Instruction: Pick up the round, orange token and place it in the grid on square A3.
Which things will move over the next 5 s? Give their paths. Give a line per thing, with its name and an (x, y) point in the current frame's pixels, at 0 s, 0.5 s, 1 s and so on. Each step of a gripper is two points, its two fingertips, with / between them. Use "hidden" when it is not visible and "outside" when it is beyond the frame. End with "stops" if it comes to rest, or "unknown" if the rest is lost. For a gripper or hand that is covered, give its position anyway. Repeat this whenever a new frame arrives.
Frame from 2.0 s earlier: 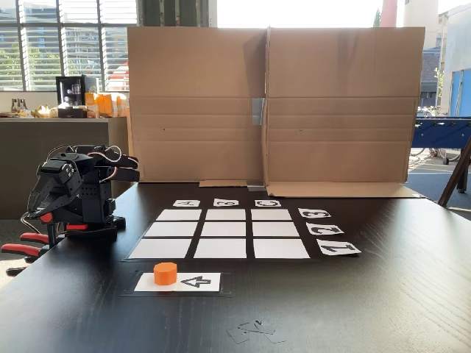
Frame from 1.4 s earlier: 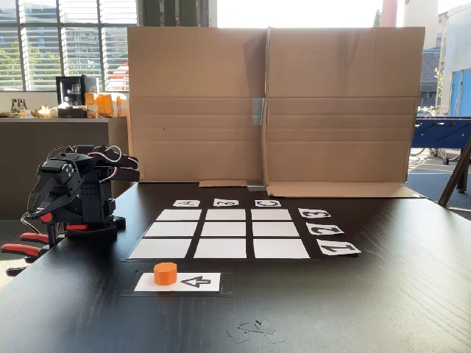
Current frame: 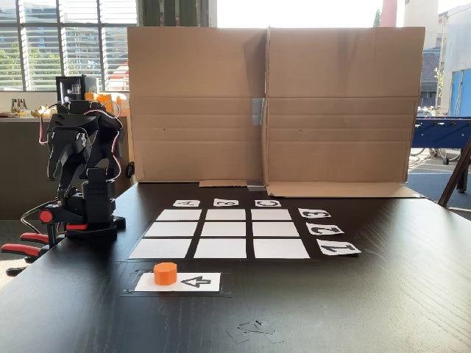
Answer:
round orange token: (166, 274) (166, 274) (166, 274) (166, 274) (166, 274) (166, 274) (166, 274) (161, 269) (153, 262) (149, 249) (161, 210)
black robot gripper: (60, 198)/(51, 180) (88, 203)/(91, 193) (127, 209)/(146, 196) (141, 228)/(165, 223) (147, 242)/(173, 242) (149, 257)/(180, 259) (149, 267)/(183, 271) (145, 268)/(176, 272) (138, 264)/(163, 266) (136, 253)/(156, 253) (150, 215)/(172, 211)

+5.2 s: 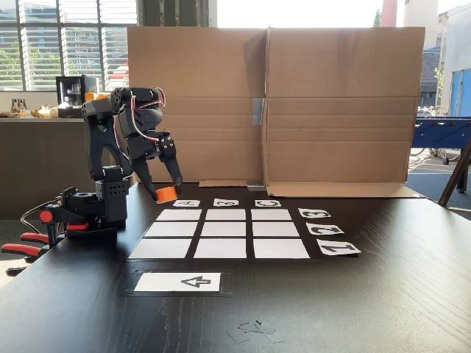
round orange token: (166, 194) (178, 186) (172, 189) (170, 196) (171, 207) (176, 210) stops
black robot gripper: (156, 200)/(179, 194) (174, 190)/(188, 185) (173, 192)/(178, 188) (174, 200)/(175, 196) (175, 211)/(176, 207) (180, 215)/(181, 210) (181, 215)/(184, 209) (184, 209)/(191, 190) (203, 176)/(215, 140) (177, 168)/(188, 133) (116, 186)/(121, 164)

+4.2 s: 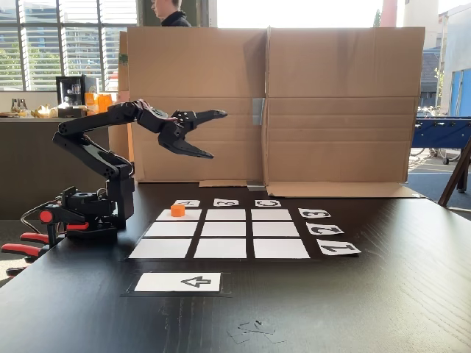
black robot gripper: (213, 157)/(227, 114) (153, 175)/(161, 145) (92, 194)/(95, 176) (43, 212)/(41, 205) (41, 218)/(39, 212) stops

